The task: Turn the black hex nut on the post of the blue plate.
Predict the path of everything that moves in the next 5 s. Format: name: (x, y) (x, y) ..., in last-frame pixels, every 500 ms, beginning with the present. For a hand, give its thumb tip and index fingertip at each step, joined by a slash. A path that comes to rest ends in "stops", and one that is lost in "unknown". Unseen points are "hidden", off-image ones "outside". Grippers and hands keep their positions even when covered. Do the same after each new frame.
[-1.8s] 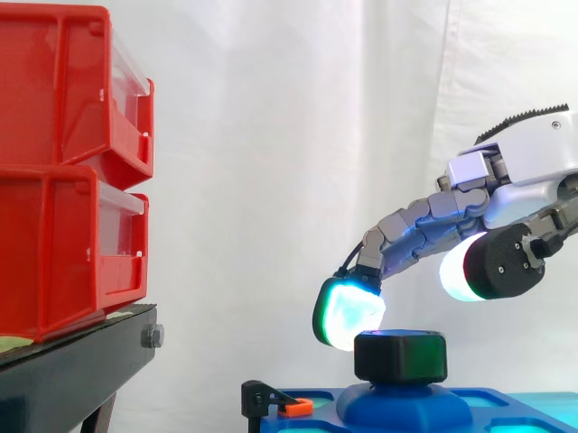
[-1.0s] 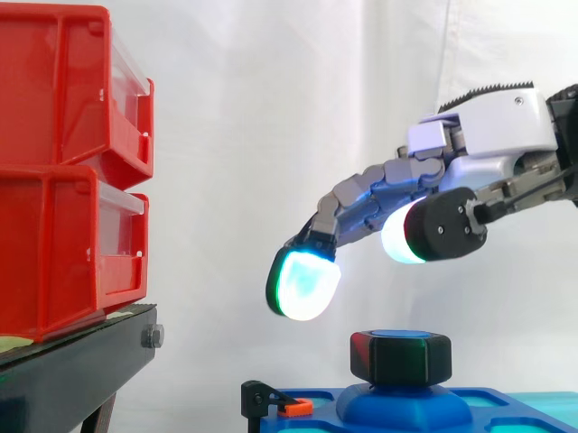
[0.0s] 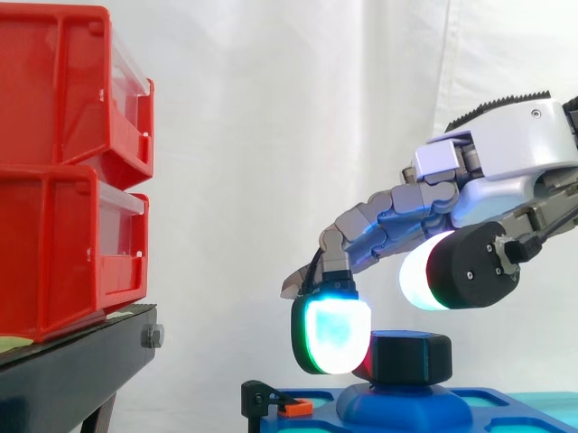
five-fingered robot hand: (403, 281)/(338, 373) (409, 270)/(344, 356) (412, 252)/(348, 332) (406, 216)/(340, 297) (398, 222)/(320, 310) (403, 238)/(322, 328) (411, 256)/(328, 347) (415, 265)/(335, 352) (413, 259)/(340, 338) (412, 263)/(339, 341) (409, 273)/(333, 356)

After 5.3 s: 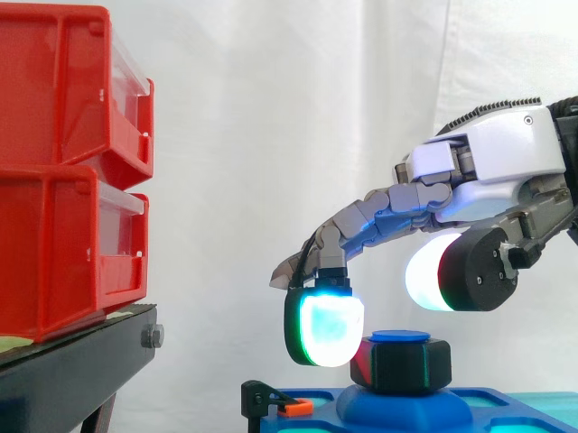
five-fingered robot hand: (408, 279)/(330, 365) (410, 271)/(332, 355) (412, 263)/(334, 344) (414, 254)/(336, 334) (408, 258)/(329, 351) (409, 262)/(327, 360) (419, 268)/(335, 359) (429, 274)/(343, 358) (431, 266)/(346, 349) (421, 235)/(341, 330) (447, 295)/(322, 360)

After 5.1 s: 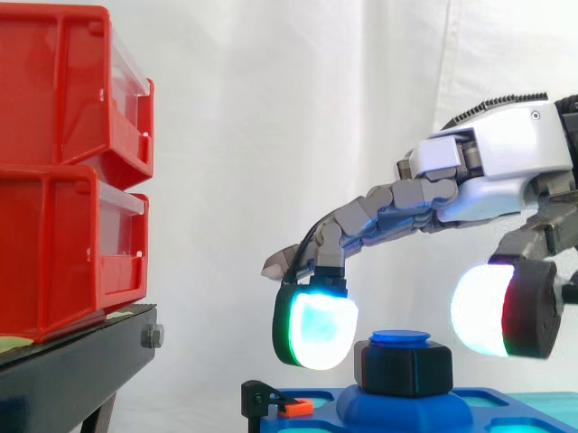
five-fingered robot hand: (453, 311)/(318, 368) (452, 354)/(321, 383) (451, 376)/(325, 393) (434, 387)/(329, 397) (436, 389)/(329, 396) (435, 374)/(328, 386) (456, 303)/(354, 341) (494, 233)/(394, 297) outside outside (549, 52)/(421, 167)

